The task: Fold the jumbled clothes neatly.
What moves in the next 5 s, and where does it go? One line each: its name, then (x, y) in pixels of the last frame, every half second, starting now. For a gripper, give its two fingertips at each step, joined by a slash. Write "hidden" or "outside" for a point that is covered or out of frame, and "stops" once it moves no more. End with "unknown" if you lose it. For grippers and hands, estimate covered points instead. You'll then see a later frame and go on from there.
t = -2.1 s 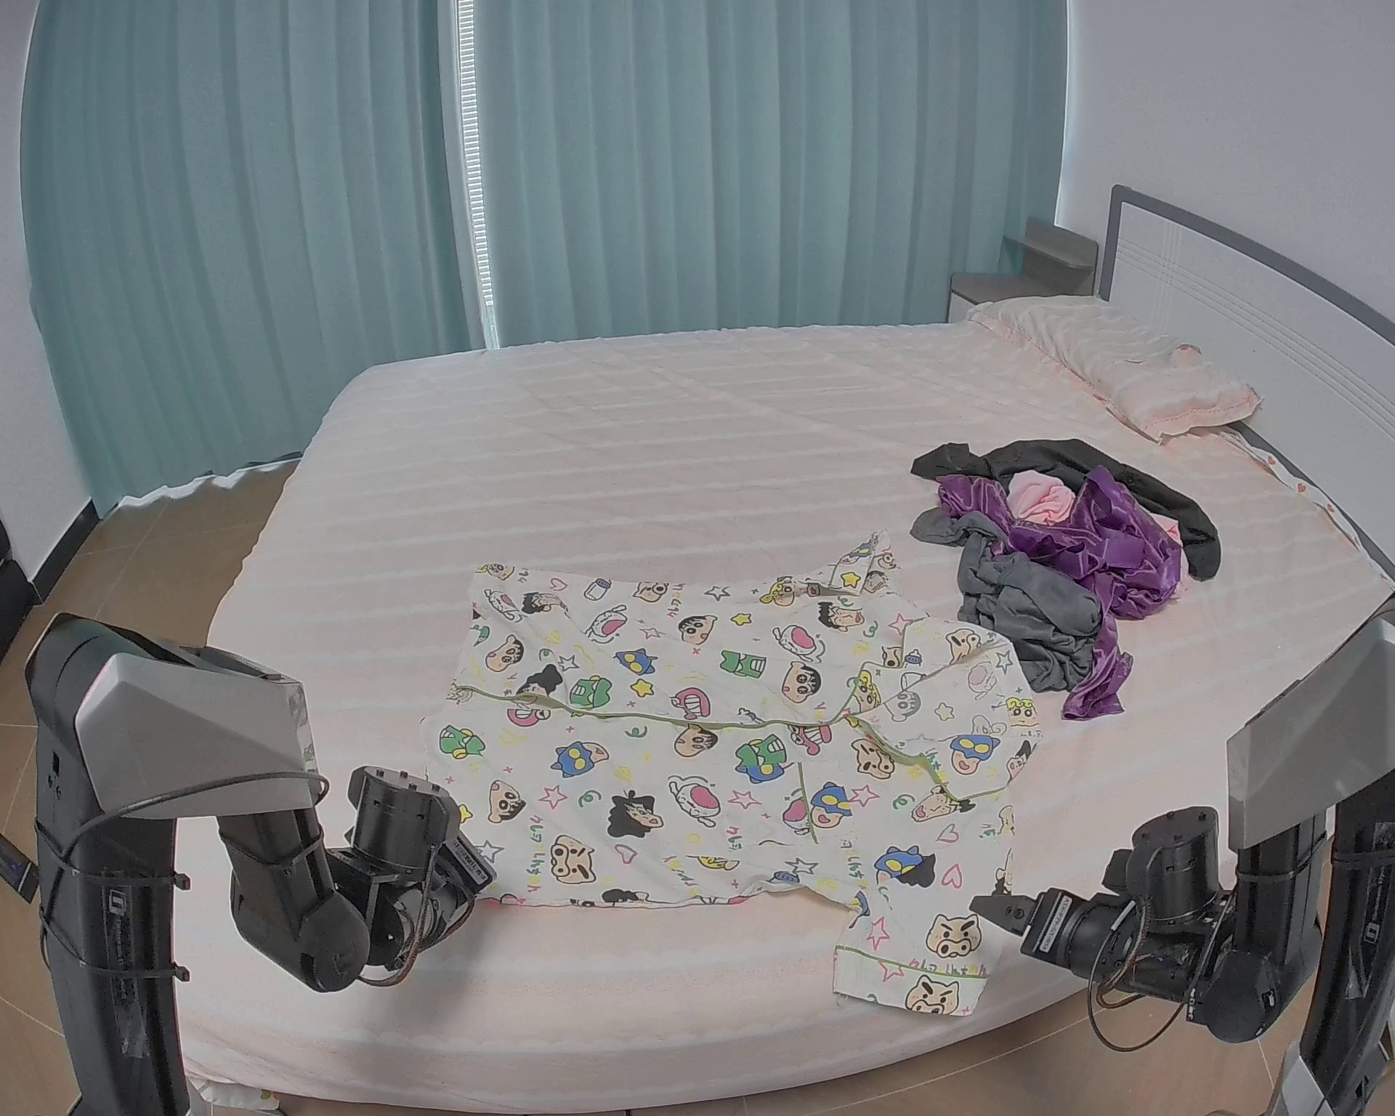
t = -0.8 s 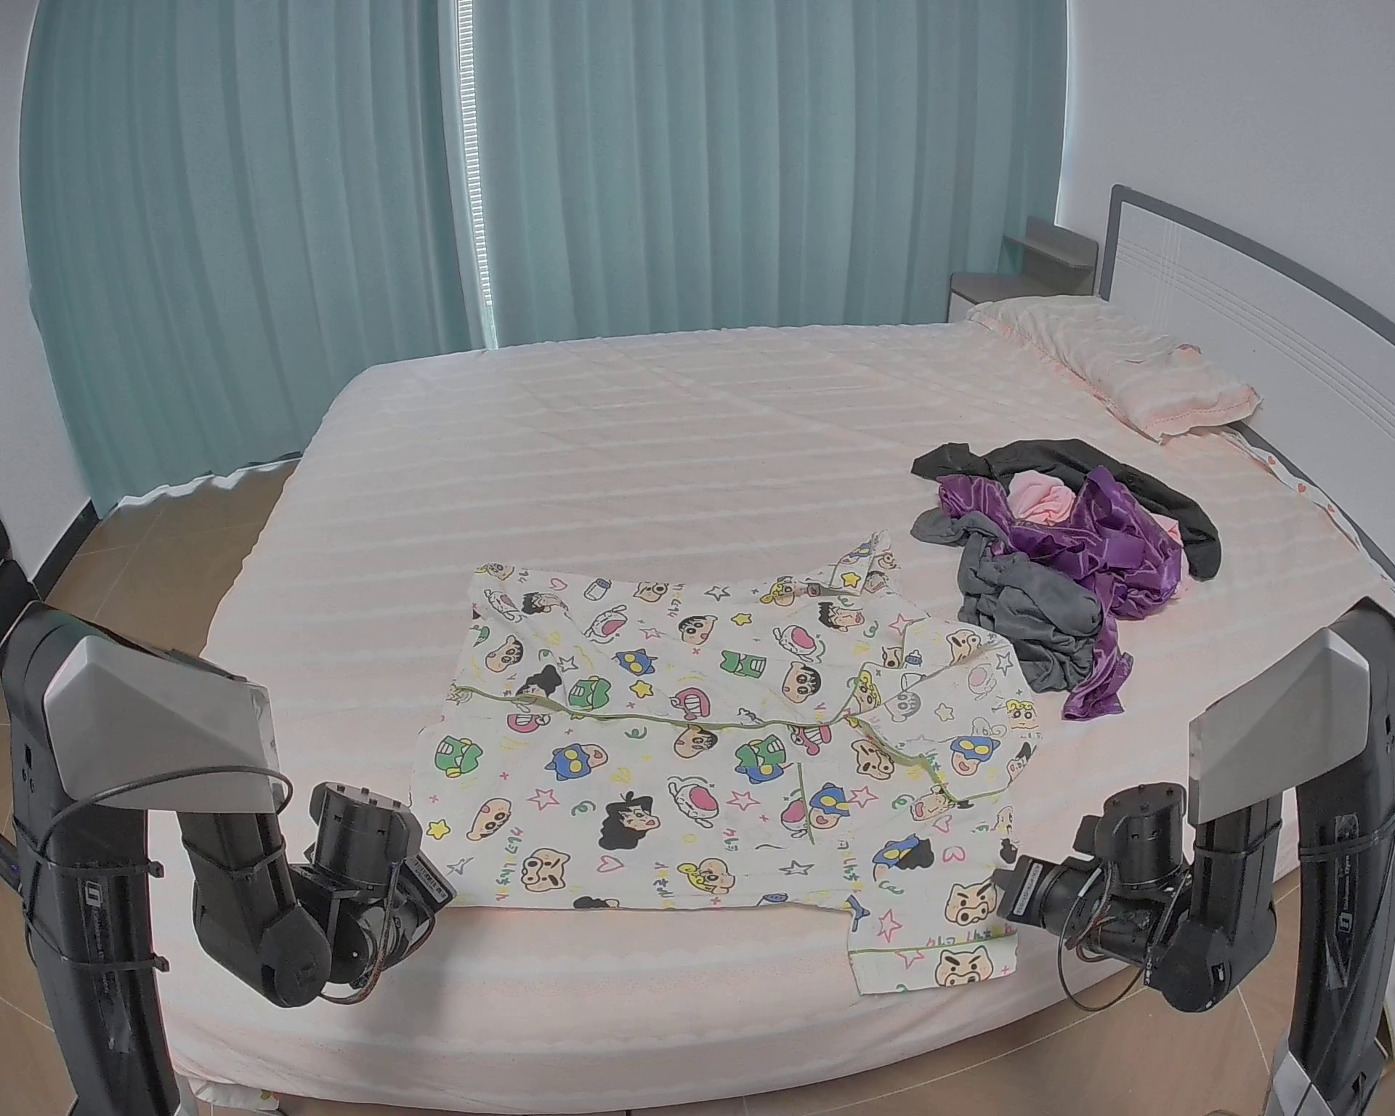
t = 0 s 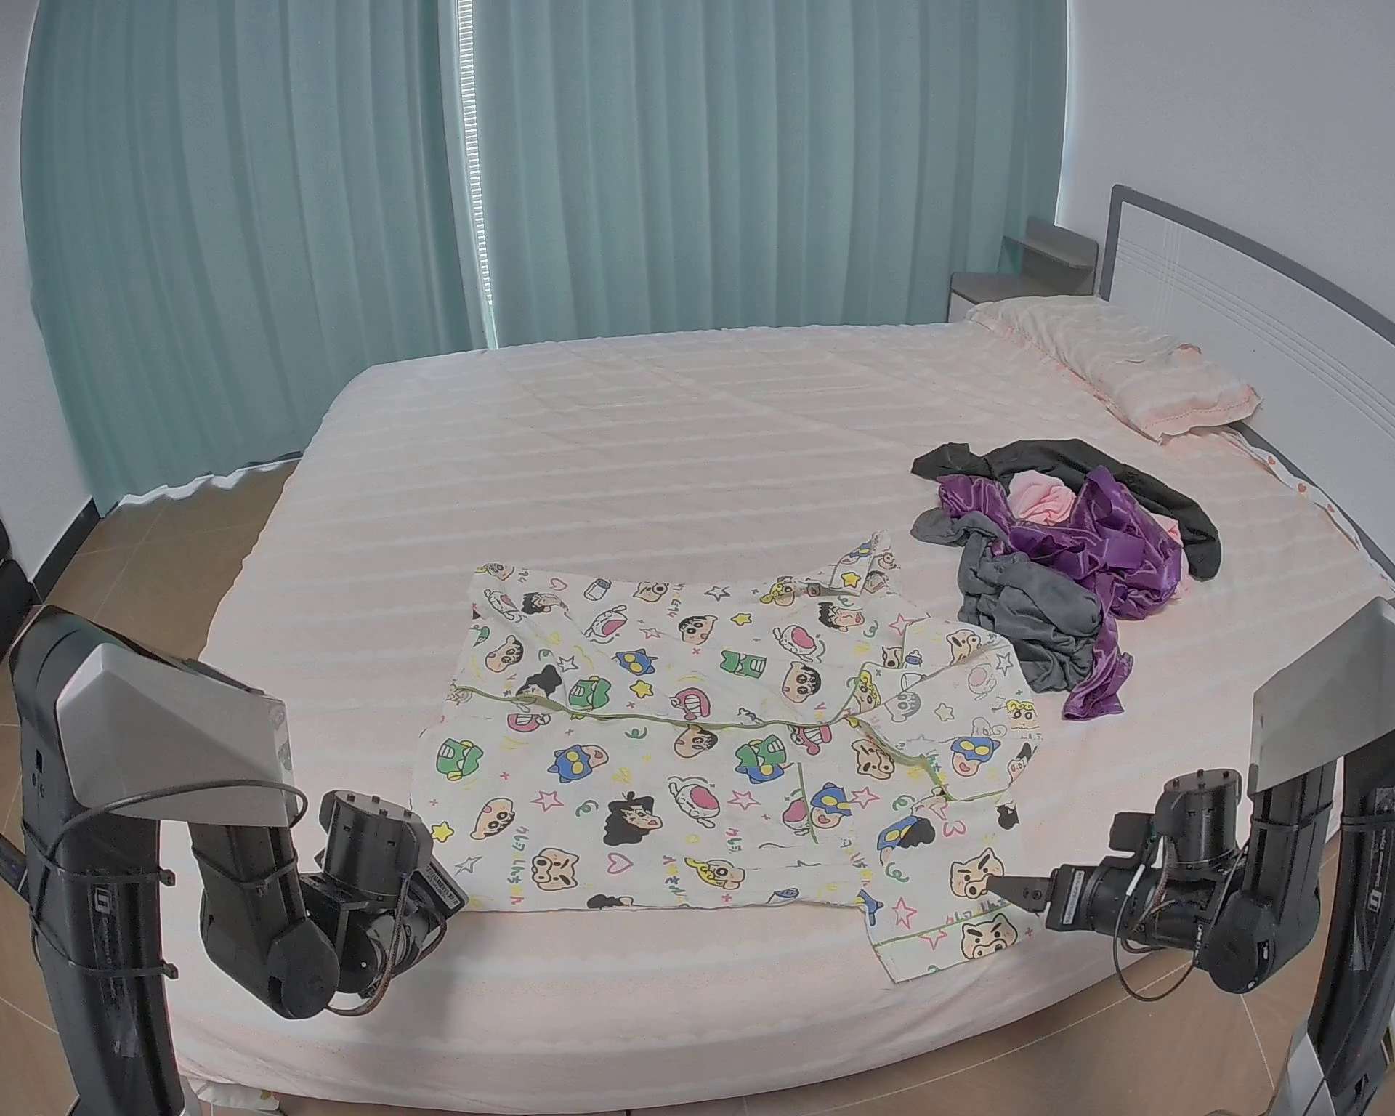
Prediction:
white cartoon-print pajama shirt: (735, 750) (735, 751) (735, 752) (738, 761) (741, 768) (741, 769) (741, 769) (740, 770) (738, 778) (737, 804) (733, 803)
robot's left gripper: (428, 895)/(431, 892) (430, 895)/(433, 893) (431, 900)/(435, 898) (424, 941)/(428, 939) (424, 1002)/(428, 1001) (407, 964)/(482, 931) (428, 928)/(507, 885) (442, 913)/(446, 911) (424, 961)/(429, 959) (421, 1008)/(426, 1007) (367, 998)/(461, 976)
robot's right gripper: (993, 888)/(1063, 886) (966, 925)/(1037, 911) (990, 928)/(994, 927) (1034, 954)/(1038, 953) (1050, 975)/(1054, 974) (1051, 971)/(1054, 970) (1050, 967)/(1054, 965) (1050, 967)/(1054, 965) (1056, 984)/(1060, 983) (1067, 997)/(1071, 996) (1036, 1003)/(1113, 975)

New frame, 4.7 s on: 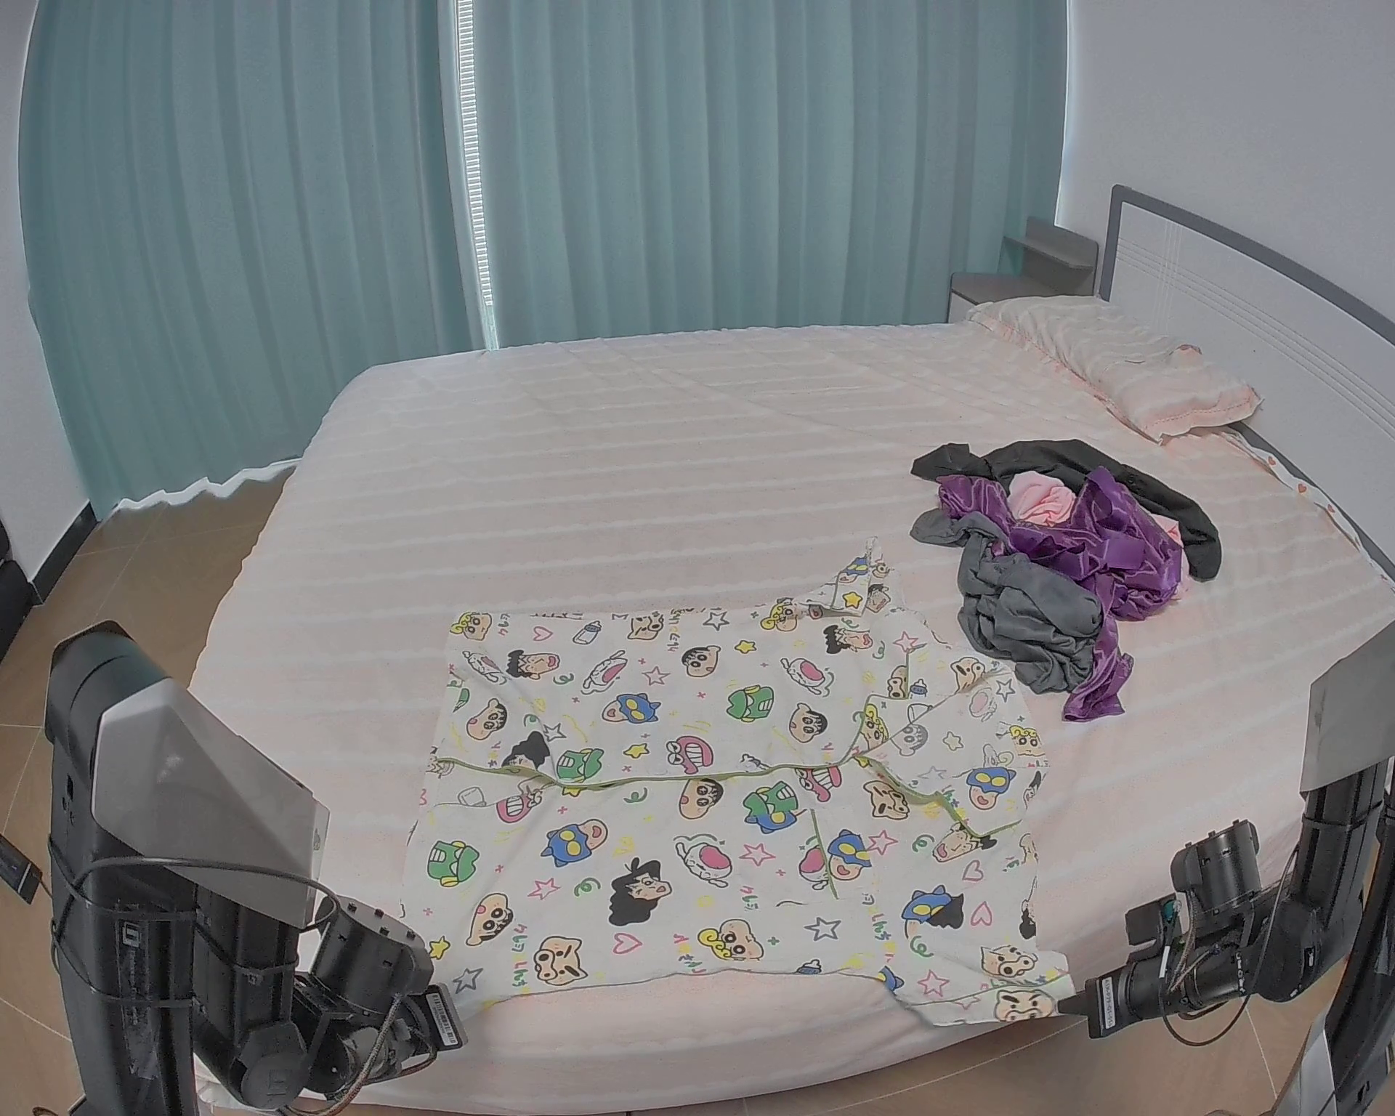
white cartoon-print pajama shirt: (735, 804) (732, 802) (732, 802) (731, 845) (731, 886) (732, 920) (719, 929) stops
robot's left gripper: (417, 1013)/(436, 1010) (351, 957)/(439, 923) (313, 829)/(383, 773) (345, 753)/(404, 680) (371, 789)/(434, 721) (374, 821)/(426, 743) (371, 841)/(425, 764) (370, 849)/(424, 773) (368, 852)/(421, 776) (370, 857)/(423, 782) (366, 865)/(419, 790)
robot's right gripper: (1056, 1009)/(1084, 998) (1047, 972)/(1124, 946) (1055, 834)/(1125, 845) (1022, 707)/(1069, 769) (970, 632)/(1014, 704) (915, 626)/(963, 694) (835, 641)/(886, 705) (816, 639)/(868, 701) (829, 527)/(868, 592) (831, 586)/(877, 647) (764, 574)/(813, 630)

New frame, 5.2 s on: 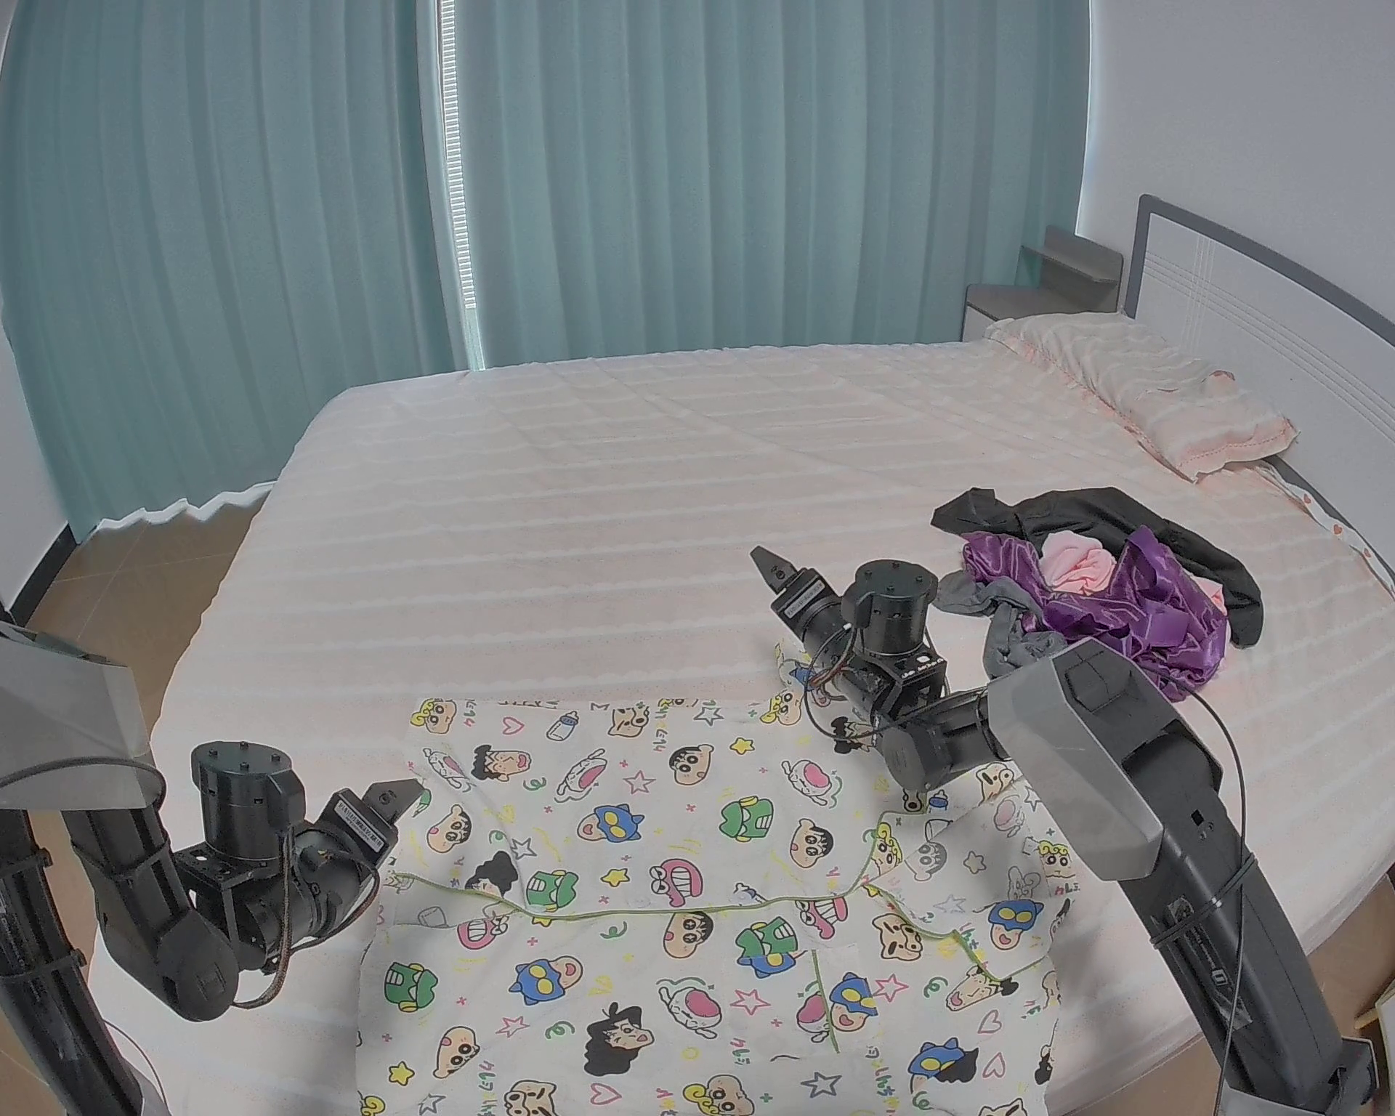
white cartoon-print pajama shirt: (719, 929) (718, 911) (716, 893) (715, 878) (715, 878) (714, 878) (714, 878) (713, 878) (714, 852) (716, 826) (717, 790)
robot's left gripper: (364, 866)/(417, 791) (364, 869)/(417, 794) (387, 857)/(440, 783) (417, 858)/(481, 793) (418, 840)/(476, 772) (421, 820)/(423, 817) (404, 842)/(407, 839) (384, 868)/(422, 826) (379, 898)/(437, 824) (383, 921)/(435, 842) (391, 949)/(450, 878)
robot's right gripper: (773, 545)/(820, 602) (837, 589)/(889, 648) (925, 641)/(982, 697) (963, 662)/(1015, 723) (962, 660)/(1013, 721) (957, 662)/(1009, 723) (958, 666)/(1010, 727) (957, 674)/(1010, 734) (986, 738)/(1043, 792) (1001, 801)/(1064, 846) (999, 830)/(1067, 868)

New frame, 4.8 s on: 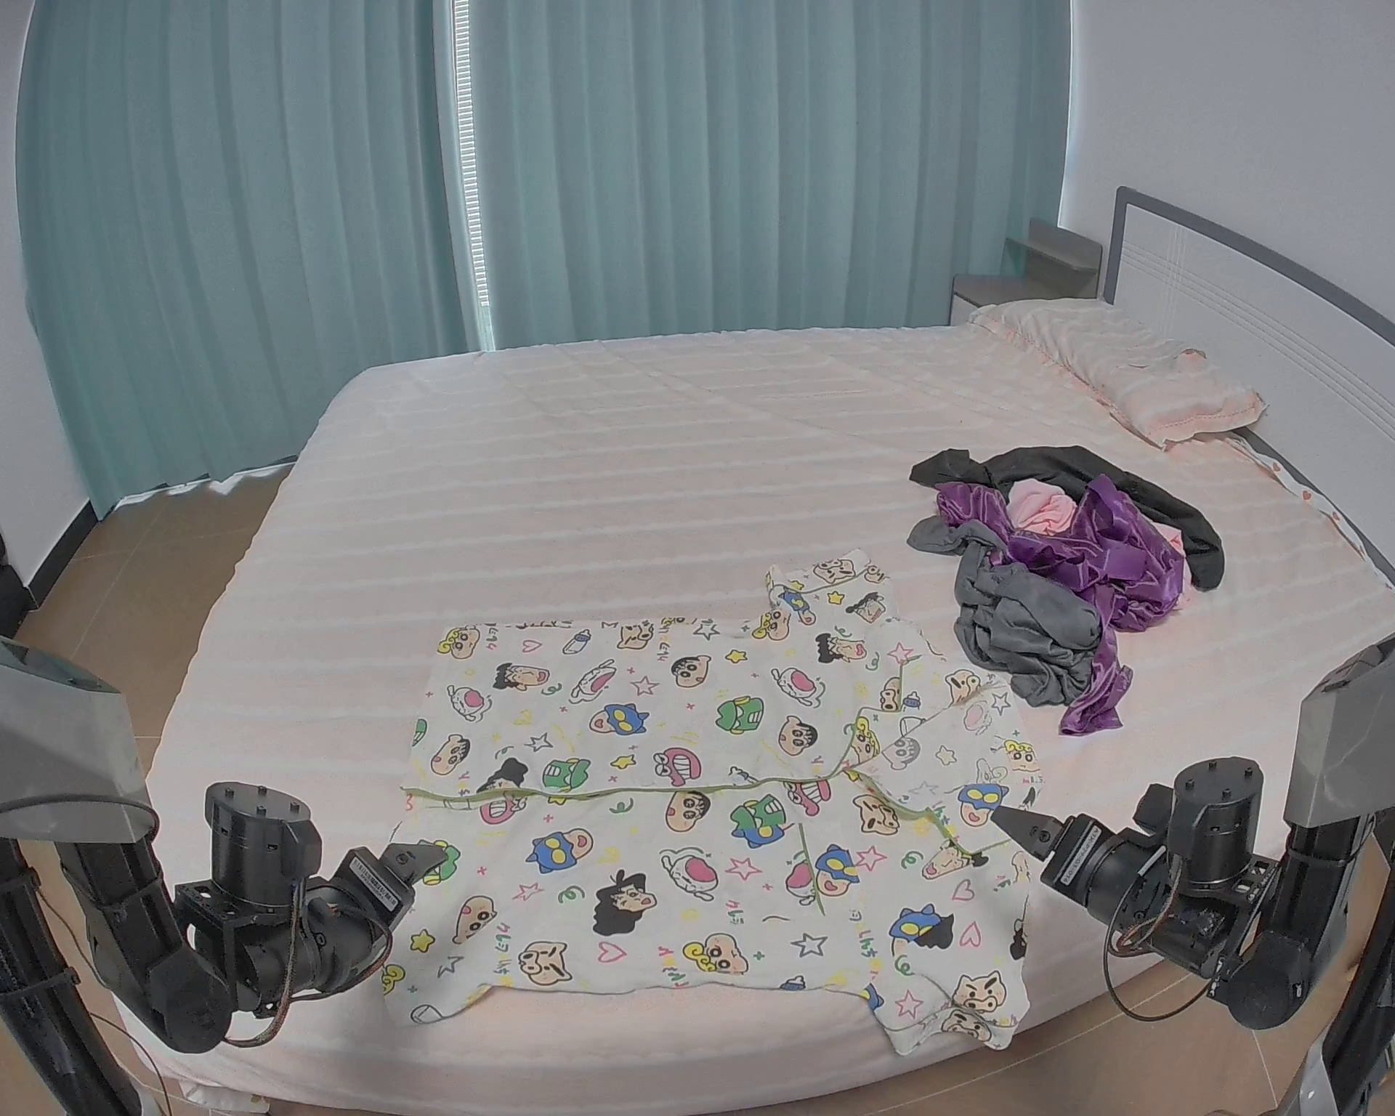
white cartoon-print pajama shirt: (717, 811) (717, 758) (717, 748) stops
robot's left gripper: (388, 937)/(444, 862) (399, 983)/(471, 925) (423, 967)/(496, 909) (414, 943)/(480, 878) (407, 924)/(463, 872) (419, 906)/(422, 903) (388, 865)/(391, 861) (380, 852)/(383, 848) (382, 852)/(385, 848) (386, 831)/(389, 827) (397, 826)/(400, 822)
robot's right gripper: (999, 817)/(1065, 858) (997, 844)/(1067, 879) (995, 847)/(1065, 881) (993, 847)/(1063, 882) (991, 849)/(1062, 883) (991, 869)/(1063, 899) (970, 902)/(1041, 922) (932, 889)/(1004, 896) (952, 869)/(971, 871) (1004, 780)/(1007, 781) (986, 779)/(1047, 796)

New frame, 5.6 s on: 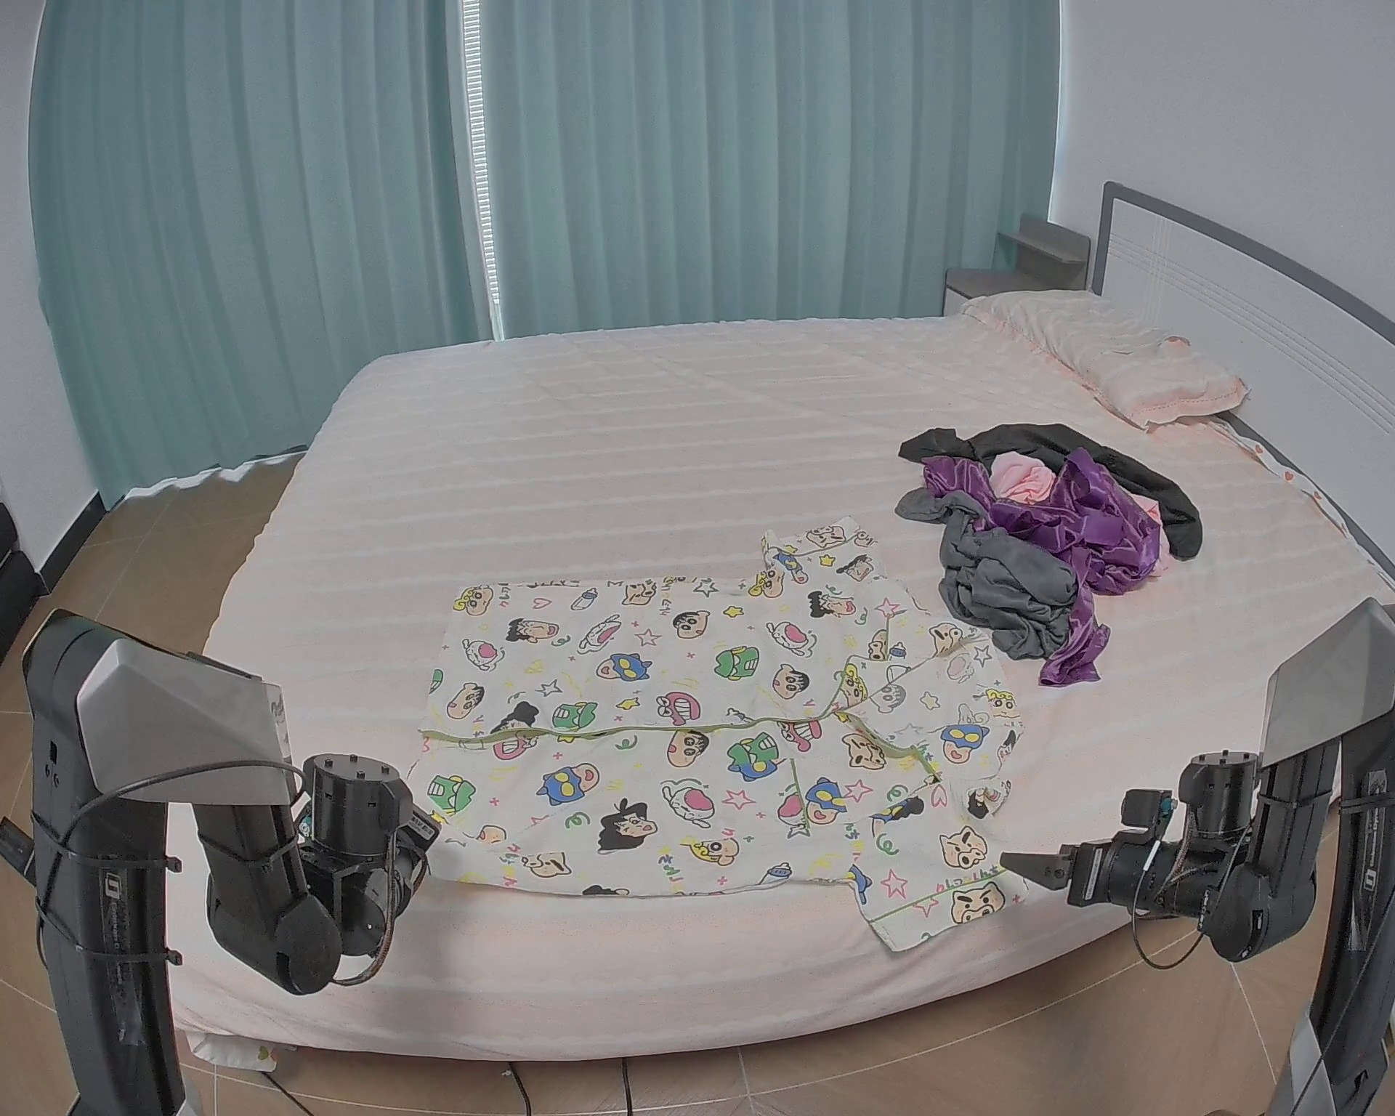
white cartoon-print pajama shirt: (719, 739) (719, 739) (719, 741) (722, 746) (725, 752) (730, 756) (730, 756) (730, 756) (731, 759) (734, 773) (741, 794)
robot's left gripper: (400, 828)/(402, 824) (402, 828)/(405, 824) (402, 829)/(405, 825) (404, 840)/(407, 837) (401, 894)/(406, 891) (411, 924)/(416, 922) (389, 942)/(465, 920) (421, 933)/(504, 914) (445, 936)/(449, 935) (442, 958)/(446, 957) (442, 984)/(446, 984)
robot's right gripper: (999, 863)/(1057, 854) (952, 885)/(1011, 867) (975, 896)/(994, 890) (1006, 923)/(1009, 922) (1028, 936)/(1031, 935) (1047, 951)/(1050, 950) (1049, 947)/(1053, 945) (1048, 940)/(1052, 939) (1048, 945)/(1051, 944) (1056, 985)/(1059, 984) (1085, 1007)/(1088, 1005)

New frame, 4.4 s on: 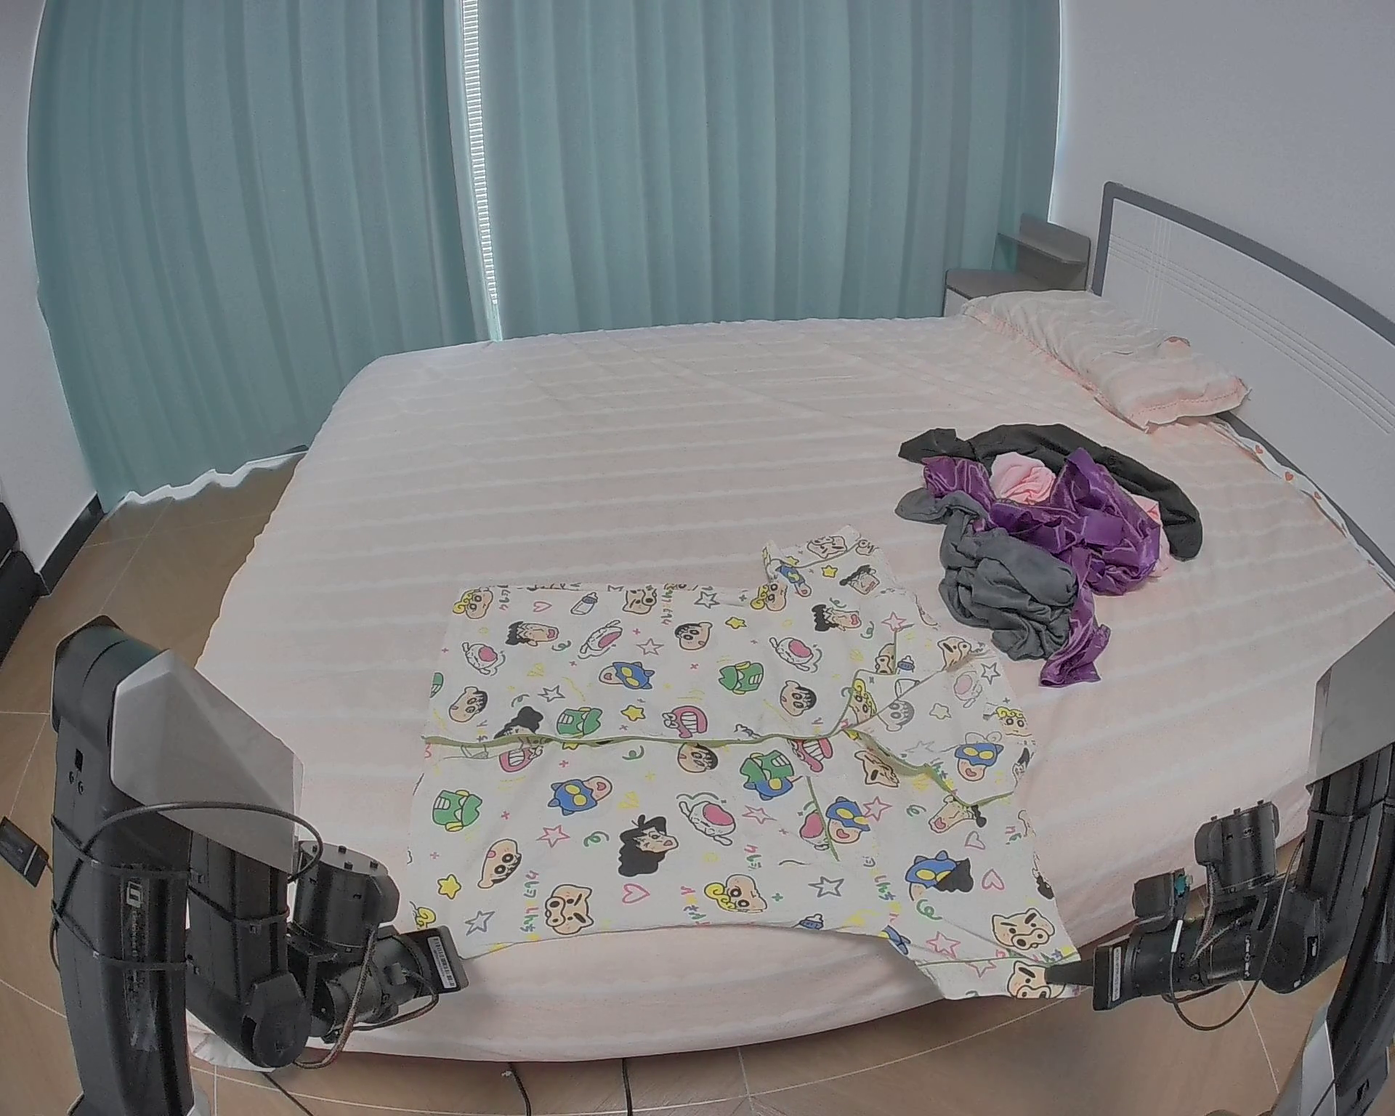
white cartoon-print pajama shirt: (732, 767) (741, 796) (741, 786) (741, 771) (743, 739) (741, 728) stops
robot's left gripper: (441, 953)/(445, 952) (443, 977)/(447, 977) (454, 967)/(458, 967) (476, 837)/(480, 835) (460, 759)/(463, 756) (459, 763)/(462, 760) (445, 743)/(448, 739) (460, 735)/(463, 732) (471, 742)/(474, 739) (428, 768)/(489, 704) (389, 799)/(442, 718)
robot's right gripper: (1052, 979)/(1055, 978) (1082, 1010)/(1085, 1009) (1088, 955)/(1091, 954) (1088, 824)/(1092, 823) (1073, 800)/(1076, 800) (1058, 734)/(1062, 735) (1046, 715)/(1049, 715) (1027, 695)/(1030, 696) (1014, 706)/(1021, 707) (1009, 671)/(1063, 715) (981, 663)/(1008, 747)

